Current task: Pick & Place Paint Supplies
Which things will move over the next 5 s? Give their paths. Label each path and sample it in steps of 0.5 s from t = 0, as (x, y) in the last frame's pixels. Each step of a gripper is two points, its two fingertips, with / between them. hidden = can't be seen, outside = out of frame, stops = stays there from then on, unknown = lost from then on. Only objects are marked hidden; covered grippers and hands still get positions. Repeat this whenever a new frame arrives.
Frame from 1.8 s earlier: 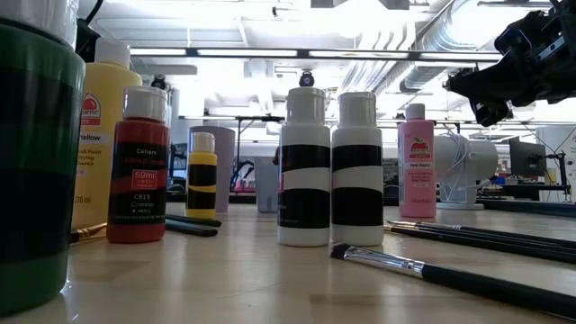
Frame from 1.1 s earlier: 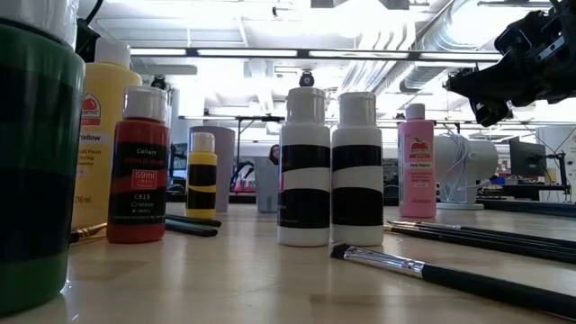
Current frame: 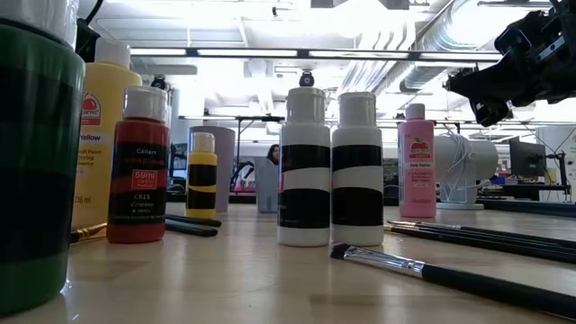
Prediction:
robot's right gripper: (451, 87)/(451, 87) (451, 86)/(451, 86) (451, 86)/(451, 86) (451, 86)/(451, 86) (451, 86)/(451, 86) (451, 86)/(451, 86) (451, 86)/(451, 86) (450, 87)/(450, 87) (444, 76)/(444, 76) (443, 65)/(443, 65) (434, 56)/(434, 56)

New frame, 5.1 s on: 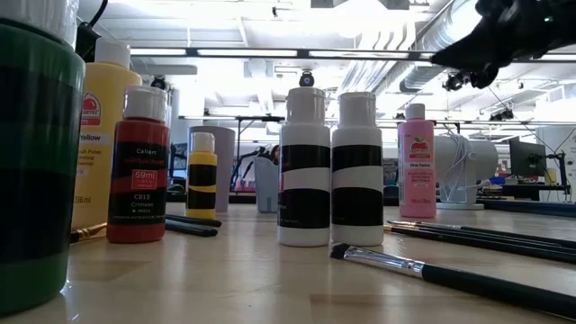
robot's right gripper: (429, 67)/(429, 67) (422, 71)/(422, 71) (425, 73)/(425, 73) (427, 82)/(426, 89) (422, 101)/(422, 110) (414, 114)/(415, 121) (410, 113)/(411, 121) stops

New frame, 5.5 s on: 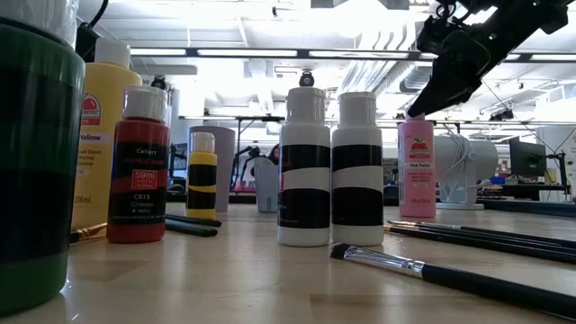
pink paint bottle: (417, 163) (414, 162) (411, 159) (405, 126) (380, 113) (352, 107) (336, 116) (335, 134) (336, 151) hidden hidden
robot's right gripper: (410, 116)/(411, 119) (408, 113)/(408, 117) (405, 110)/(406, 114) (399, 76)/(401, 82) (388, 37)/(389, 44) (342, 51)/(344, 56) (332, 71)/(335, 76) (330, 92)/(334, 96) (332, 110)/(335, 113) (333, 118)/(336, 120) (334, 126)/(338, 128)

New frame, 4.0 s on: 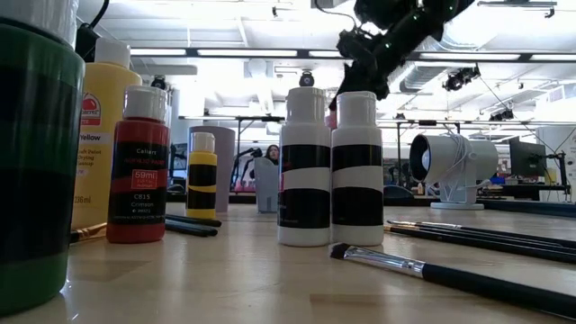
robot's right gripper: (332, 110)/(335, 113) (333, 118)/(336, 120) (334, 126)/(338, 128) (333, 130)/(338, 132) (336, 97)/(341, 103) (346, 29)/(346, 41) (343, 42)/(343, 52) (342, 47)/(344, 56) (342, 48)/(343, 57) (342, 50)/(344, 59) (342, 53)/(345, 61)

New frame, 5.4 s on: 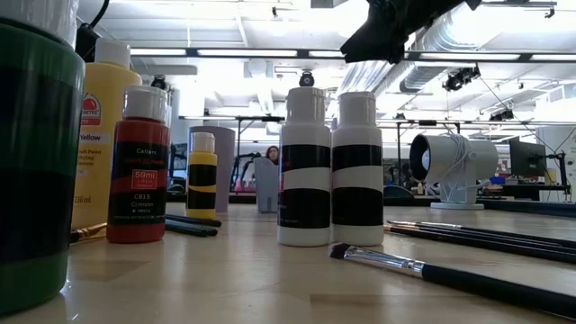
robot's left gripper: (150, 112)/(150, 112) (150, 111)/(150, 111) (151, 109)/(151, 109) (152, 104)/(152, 104) (157, 75)/(157, 75) (161, 65)/(161, 65) (158, 41)/(158, 41) (158, 49)/(158, 49) stops
robot's right gripper: (342, 52)/(345, 61) (342, 52)/(345, 61) (342, 52)/(345, 61) (342, 52)/(345, 61) (353, 58)/(353, 67) (359, 57)/(358, 62) (359, 54)/(358, 56) (369, 42)/(369, 43) (394, 54)/(394, 54) (411, 62)/(411, 62) (409, 58)/(409, 58)

